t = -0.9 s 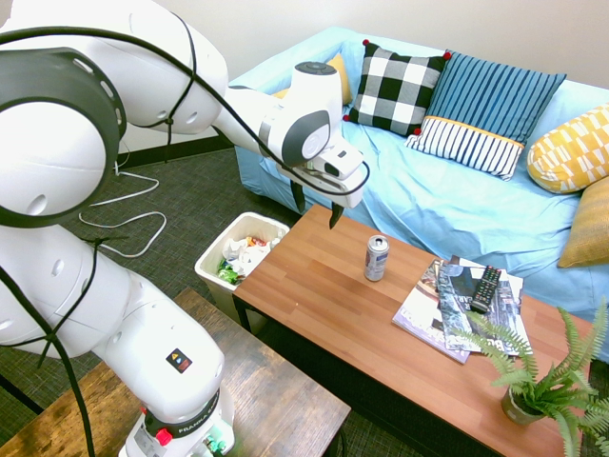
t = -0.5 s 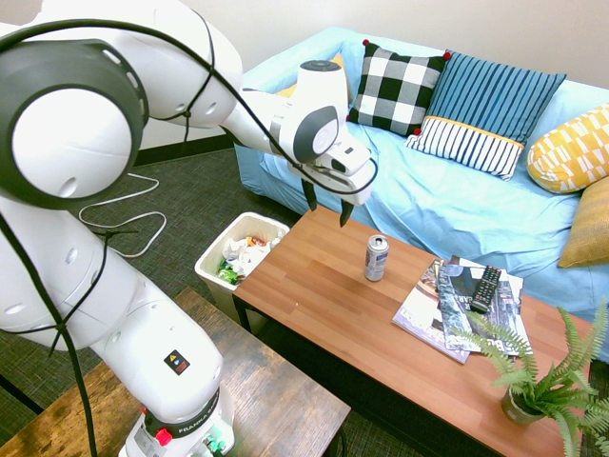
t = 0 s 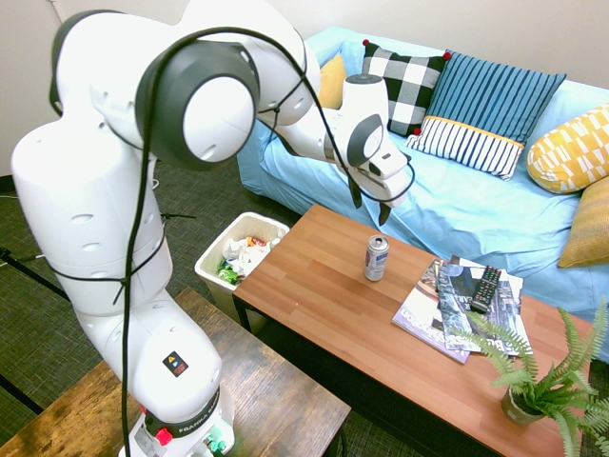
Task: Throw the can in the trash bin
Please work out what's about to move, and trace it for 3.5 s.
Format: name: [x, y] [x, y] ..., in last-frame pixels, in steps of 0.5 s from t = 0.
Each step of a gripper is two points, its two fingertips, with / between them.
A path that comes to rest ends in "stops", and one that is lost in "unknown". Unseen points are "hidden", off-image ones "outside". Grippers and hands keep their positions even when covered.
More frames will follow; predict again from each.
silver drink can: [376, 258] [376, 258] [373, 255] [350, 235] [328, 215] [277, 205] [238, 236] [241, 242]
gripper: [381, 222]/[360, 206] [385, 244]/[367, 228] [386, 263]/[370, 247] [388, 263]/[372, 247] [381, 247]/[370, 237] [282, 200]/[273, 195] [243, 230]/[234, 227] [244, 238]/[236, 236]

